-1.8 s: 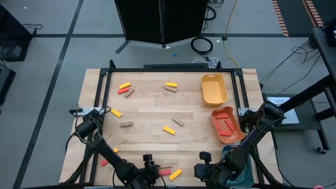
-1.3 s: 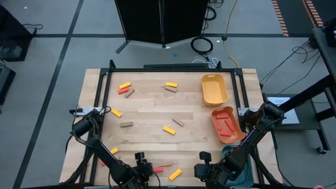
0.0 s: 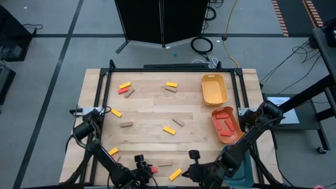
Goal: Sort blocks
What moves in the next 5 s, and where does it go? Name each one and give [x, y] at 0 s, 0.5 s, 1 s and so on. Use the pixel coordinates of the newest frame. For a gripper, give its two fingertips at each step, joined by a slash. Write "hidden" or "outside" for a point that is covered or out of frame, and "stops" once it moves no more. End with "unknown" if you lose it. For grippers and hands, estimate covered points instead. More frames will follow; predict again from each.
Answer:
red block: [151, 170] [156, 167] [160, 165] [175, 154] [196, 137] [218, 120] [222, 117] stops
robot's left gripper: [153, 165]/[154, 173] [154, 168]/[155, 171] [158, 165]/[159, 169] [184, 153]/[184, 156] [205, 129]/[205, 133] [220, 116]/[220, 119] [227, 114]/[228, 117] [228, 113]/[228, 118] [225, 114]/[226, 119] [203, 113]/[204, 119] [172, 123]/[173, 129]
robot's right gripper: [182, 176]/[182, 176] [187, 178]/[187, 178] [197, 170]/[197, 170] [201, 155]/[201, 155] [213, 141]/[213, 141] [221, 127]/[221, 127] [224, 121]/[224, 121] [224, 120]/[224, 120] [224, 120]/[224, 120] [224, 121]/[224, 121] [222, 118]/[222, 118]

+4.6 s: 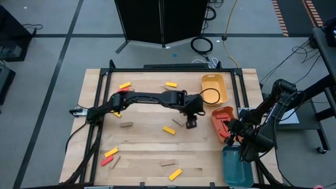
robot's left gripper: [196, 113]/[197, 118] [166, 130]/[166, 137] [144, 164]/[143, 171] [129, 168]/[130, 175] [113, 161]/[115, 165] [111, 153]/[113, 157] [107, 155]/[111, 162] [101, 162]/[105, 169] [103, 159]/[107, 165] [105, 158]/[107, 165] [108, 160]/[108, 162]
robot's right gripper: [224, 120]/[224, 120] [221, 116]/[221, 116] [219, 115]/[219, 115] [212, 122]/[212, 122] [203, 123]/[203, 123] [200, 120]/[200, 120] [182, 119]/[182, 119] [176, 124]/[176, 124] stops

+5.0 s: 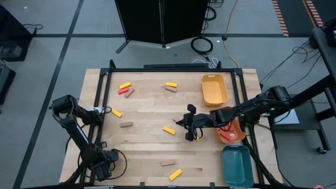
red block: hidden hidden [151, 133] [176, 122] [194, 117] [210, 116] [218, 121] [223, 123] stops
robot's left gripper: [108, 160]/[108, 162] [123, 143]/[123, 146] [156, 136]/[155, 139] [177, 114]/[176, 117] [197, 121]/[195, 124] [215, 113]/[214, 116] [224, 115]/[223, 119] [224, 117]/[223, 122] [218, 111]/[215, 118] [199, 111]/[197, 116] [183, 91]/[182, 97]
robot's right gripper: [176, 123]/[176, 123] [176, 126]/[176, 126] [188, 133]/[188, 133] [195, 112]/[195, 112] [202, 106]/[202, 106] [209, 102]/[209, 102] [209, 98]/[209, 98] [209, 95]/[209, 95] [207, 95]/[207, 95] [209, 92]/[209, 92] [214, 93]/[214, 93]

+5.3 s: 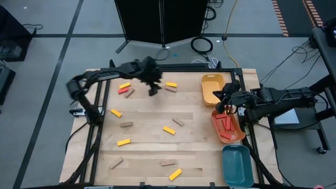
red block: [123, 91] [123, 91] [123, 91] [123, 91] [123, 91] hidden [123, 91] hidden hidden [176, 101] [199, 110]
robot's left gripper: [160, 83]/[161, 89] [139, 81]/[142, 86] [125, 84]/[130, 89] [119, 88]/[123, 93] [118, 88]/[122, 92] [120, 89]/[124, 93] [121, 90]/[124, 94] [124, 92]/[125, 93] [149, 94]/[150, 96] [177, 103]/[176, 105] [200, 112]/[199, 115]
robot's right gripper: [213, 93]/[213, 93] [200, 94]/[200, 94] [193, 101]/[193, 101] [192, 104]/[192, 104] [191, 111]/[191, 111] [191, 112]/[191, 112] [191, 112]/[191, 112] [191, 112]/[191, 112] [190, 107]/[190, 107] [192, 100]/[192, 100] [191, 99]/[191, 99]

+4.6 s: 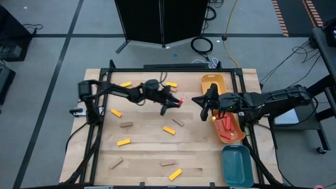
red block: [181, 102] [203, 113] [216, 116] [220, 119] [222, 121] [221, 124] stops
robot's left gripper: [181, 103]/[181, 106] [205, 114]/[204, 117] [220, 114]/[219, 117] [222, 116]/[222, 119] [223, 117]/[223, 121] [221, 114]/[221, 120] [217, 115]/[216, 122] [203, 105]/[202, 111] [178, 88]/[177, 94] [167, 87]/[165, 93] [169, 87]/[167, 93]
robot's right gripper: [192, 99]/[192, 99] [192, 101]/[192, 101] [197, 101]/[197, 101] [197, 100]/[197, 100] [197, 97]/[197, 97] [197, 97]/[197, 97] [197, 97]/[197, 97] [199, 99]/[199, 99] [194, 114]/[194, 114] [186, 120]/[186, 120] [185, 120]/[185, 120]

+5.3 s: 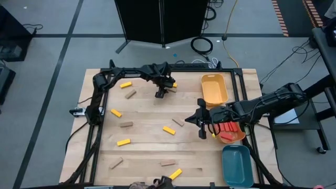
brown wooden block: [171, 89] [165, 89] [159, 90] [156, 90] [157, 89] [157, 89] [157, 89] [157, 90] [160, 89] [169, 95] [177, 98]
robot's left gripper: [170, 87]/[168, 92] [161, 89]/[160, 94] [156, 85]/[156, 90] [156, 86]/[155, 92] [156, 86]/[155, 91] [159, 85]/[157, 90] [158, 87]/[156, 92] [157, 87]/[157, 91] [159, 87]/[159, 90] [171, 96]/[169, 98] [178, 95]/[176, 97]
robot's right gripper: [185, 120]/[185, 120] [185, 121]/[185, 121] [185, 121]/[185, 121] [186, 124]/[186, 124] [186, 124]/[186, 124] [186, 124]/[186, 124] [186, 124]/[186, 124] [186, 124]/[186, 124] [185, 112]/[186, 111] [183, 99]/[186, 93] [177, 101]/[180, 94]

